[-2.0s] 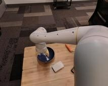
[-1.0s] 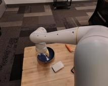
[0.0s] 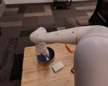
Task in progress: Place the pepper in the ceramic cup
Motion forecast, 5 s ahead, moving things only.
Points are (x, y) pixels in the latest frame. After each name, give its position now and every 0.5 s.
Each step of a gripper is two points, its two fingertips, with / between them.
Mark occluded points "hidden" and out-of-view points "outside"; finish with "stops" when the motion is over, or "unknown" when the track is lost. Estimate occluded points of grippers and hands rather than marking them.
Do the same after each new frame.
robot's right gripper: (38, 56)/(49, 55) (38, 56)/(49, 55) (38, 56)/(49, 55) (38, 56)/(49, 55) (38, 56)/(49, 55) (38, 56)/(49, 55) (38, 56)/(49, 55) (38, 56)/(49, 55) (38, 56)/(49, 55) (38, 56)/(49, 55) (43, 52)/(53, 52)

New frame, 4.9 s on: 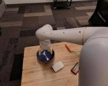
orange pepper: (69, 49) (69, 49) (69, 49) (69, 49) (69, 49) (69, 49) (69, 49) (69, 49) (69, 49) (69, 49) (69, 44)
robot's right gripper: (42, 53)/(52, 52) (50, 48)/(59, 48) (57, 45)/(66, 43) (57, 45)/(66, 43) (60, 44)/(69, 43) (61, 44)/(69, 42) (61, 45)/(68, 42) (64, 46)/(71, 43) (65, 47)/(71, 45) (66, 47)/(68, 46) (66, 42)/(67, 42)

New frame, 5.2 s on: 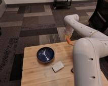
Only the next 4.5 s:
orange pepper: (69, 41) (75, 37) (81, 42) (84, 44) (84, 43) (84, 43) (83, 44) (84, 46) (84, 49) (84, 50)
robot's right gripper: (67, 37)/(67, 37) (73, 34)/(74, 34) (79, 38)/(80, 38) (82, 40)/(83, 39) (84, 42)/(84, 41) (81, 38)/(82, 38) (81, 38)/(81, 38) (82, 41)/(82, 41) (82, 44)/(83, 44) (78, 45)/(87, 43)

